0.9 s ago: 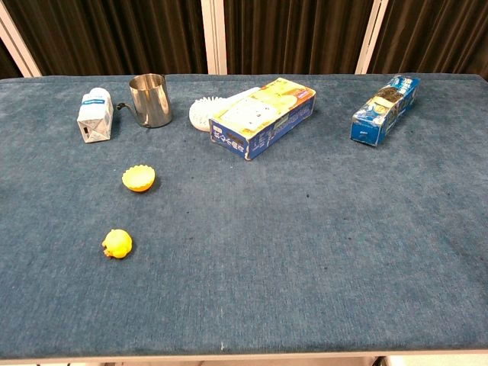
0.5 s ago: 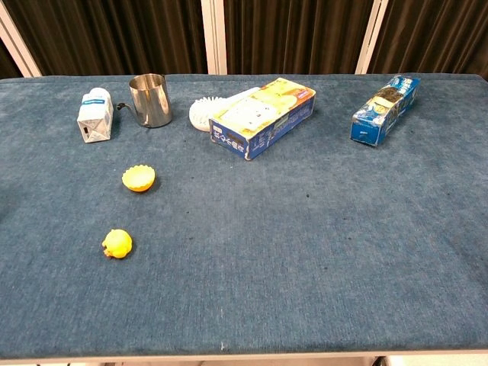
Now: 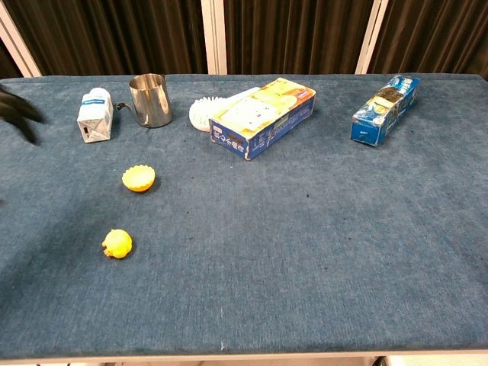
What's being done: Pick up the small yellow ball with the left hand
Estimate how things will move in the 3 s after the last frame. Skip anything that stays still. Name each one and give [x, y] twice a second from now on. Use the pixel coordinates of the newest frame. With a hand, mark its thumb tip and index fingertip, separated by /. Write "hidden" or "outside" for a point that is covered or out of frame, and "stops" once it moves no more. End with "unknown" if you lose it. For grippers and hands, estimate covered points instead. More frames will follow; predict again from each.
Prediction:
small yellow toy chick: [117, 244] [117, 244] [118, 243] [119, 227] [135, 173] [136, 165] [137, 172]
left robot hand: [1, 202]/[36, 143] [96, 255]/[134, 206] [104, 254]/[130, 222] [109, 239]/[128, 214] [128, 183]/[141, 161] [130, 174]/[141, 154] [129, 176]/[143, 157]

